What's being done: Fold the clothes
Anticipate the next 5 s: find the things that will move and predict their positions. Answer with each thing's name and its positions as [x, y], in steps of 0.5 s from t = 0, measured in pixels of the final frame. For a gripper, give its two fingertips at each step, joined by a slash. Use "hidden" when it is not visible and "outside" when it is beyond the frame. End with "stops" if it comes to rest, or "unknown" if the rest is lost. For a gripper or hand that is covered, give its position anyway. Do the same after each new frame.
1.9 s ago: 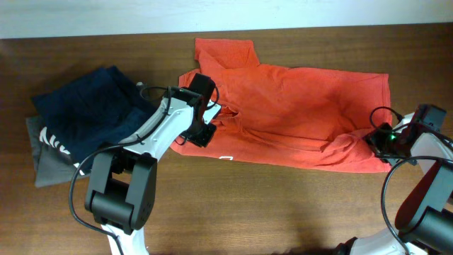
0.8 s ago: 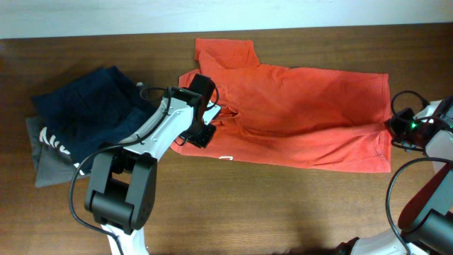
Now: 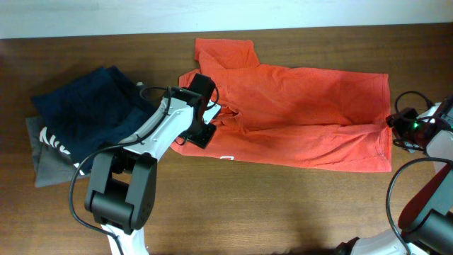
robot's left gripper: [193, 137]/[205, 143] [186, 88]/[202, 94] [194, 124]/[194, 124] [175, 127]/[175, 127] [178, 144]/[178, 144] [177, 152]/[177, 152] [177, 152]/[177, 152] [174, 153]/[174, 153] stops
robot's right gripper: [388, 118]/[396, 130] [395, 109]/[402, 125] [363, 110]/[370, 120] [259, 100]/[260, 100] [217, 117]/[217, 117] [208, 125]/[208, 125] [207, 123]/[208, 123] [209, 102]/[209, 102] [212, 97]/[212, 97] [201, 129]/[201, 129] [203, 120]/[203, 120]

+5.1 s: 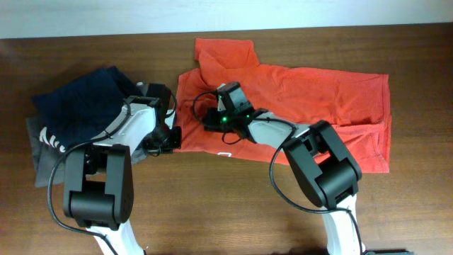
orange-red T-shirt: [282, 112] [283, 113] [283, 114] [283, 114] [283, 114] [283, 114] [282, 114] [282, 115] [284, 119] [287, 124] [286, 130]
robot's left gripper: [171, 151]/[171, 151] [162, 150]/[174, 149] [163, 140]/[178, 140] [168, 151]/[180, 152] [175, 151]/[175, 151] [175, 151]/[175, 151] [175, 152]/[175, 152] [169, 156]/[169, 156] [169, 156]/[169, 156] [169, 159]/[169, 159] [165, 169]/[167, 169]
robot's right gripper: [205, 122]/[205, 122] [211, 134]/[212, 134] [249, 108]/[264, 111] [325, 139]/[343, 152] [381, 168]/[397, 191] [372, 165]/[383, 183] [378, 170]/[382, 177] [377, 174]/[378, 176] [374, 152]/[374, 152] [385, 176]/[385, 177] [398, 198]/[398, 198]

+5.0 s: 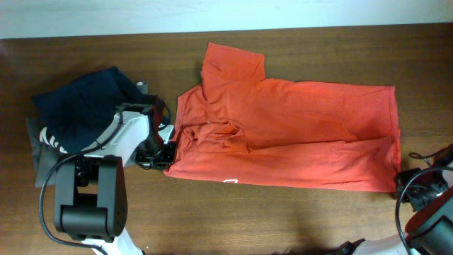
robot's left gripper: [165, 169]/[167, 169] [165, 146]/[171, 146] [194, 139]/[194, 139] [193, 141]/[203, 148] [199, 137]/[200, 137] [199, 125]/[199, 125] [194, 115]/[196, 116] [195, 121]/[199, 123] [216, 124]/[222, 129] [226, 133]/[234, 140] [228, 132]/[232, 136]
robot's right gripper: [398, 199]/[398, 199] [414, 156]/[416, 158] [360, 132]/[366, 136] [363, 131]/[371, 137] stops

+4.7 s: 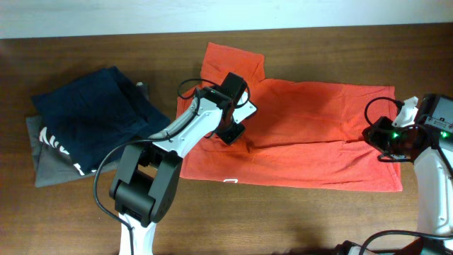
robot's left gripper: [227, 129]/[235, 137] [228, 132]/[232, 136] [229, 136]/[229, 136] [231, 122]/[231, 122] [243, 123]/[243, 123] [242, 114]/[245, 123] [212, 55]/[233, 71] [197, 38]/[214, 43] [201, 48]/[218, 52] [201, 54]/[218, 57] [201, 56]/[218, 59]
robot's right gripper: [363, 132]/[372, 137] [363, 132]/[372, 137] [363, 132]/[372, 137] [363, 132]/[372, 137] [364, 131]/[372, 137] [363, 132]/[372, 138] [360, 127]/[372, 136] [345, 80]/[361, 88] [378, 67]/[391, 78] [386, 81]/[399, 93] [384, 83]/[395, 92]

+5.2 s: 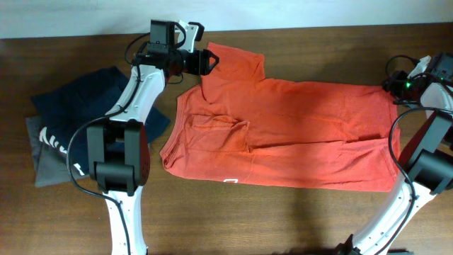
orange-red T-shirt: [285, 130] [285, 130] [286, 130] [285, 130] [285, 130] [285, 130] [284, 130] [284, 132] [285, 137] [285, 141] [285, 141]
robot's left gripper: [202, 57]/[219, 60] [200, 57]/[222, 61] [201, 58]/[218, 62] [201, 60]/[217, 64] [206, 55]/[219, 58] [219, 60]/[219, 60] [214, 55]/[214, 55] [209, 65]/[209, 65] [198, 84]/[199, 84] [189, 79]/[204, 83] [211, 84]/[225, 92]
robot's right gripper: [383, 82]/[394, 91] [385, 93]/[386, 93] [402, 83]/[402, 83] [388, 81]/[389, 81] [388, 81]/[389, 81] [388, 82]/[388, 82] [388, 82]/[388, 82] [396, 77]/[397, 78] [414, 96]/[416, 97] [421, 99]/[422, 100] [422, 98]/[423, 99]

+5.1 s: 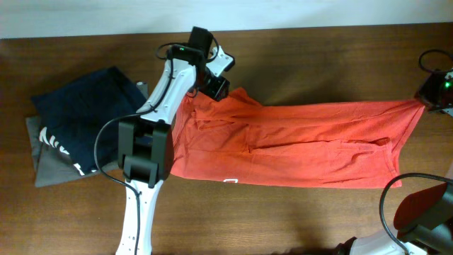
orange-red T-shirt: [285, 141] [285, 141] [285, 141] [285, 141] [285, 141] [285, 141] [286, 139] [284, 137] [279, 139] [275, 146] [273, 151]
robot's left gripper: [214, 86]/[227, 94] [221, 92]/[221, 92] [214, 89]/[226, 97] [219, 96]/[219, 96] [213, 85]/[227, 94] [217, 97]/[222, 100] [215, 86]/[220, 89] [214, 76]/[214, 76] [210, 81]/[210, 81] [202, 106]/[202, 106] [199, 123]/[199, 124]
robot's right gripper: [422, 98]/[423, 99] [422, 98]/[423, 99] [422, 98]/[423, 99] [422, 98]/[423, 99] [422, 98]/[423, 99] [422, 98]/[423, 98] [422, 98]/[423, 98] [421, 98]/[423, 99] [411, 119]/[413, 120] [411, 124]/[413, 126] [394, 149]/[398, 151]

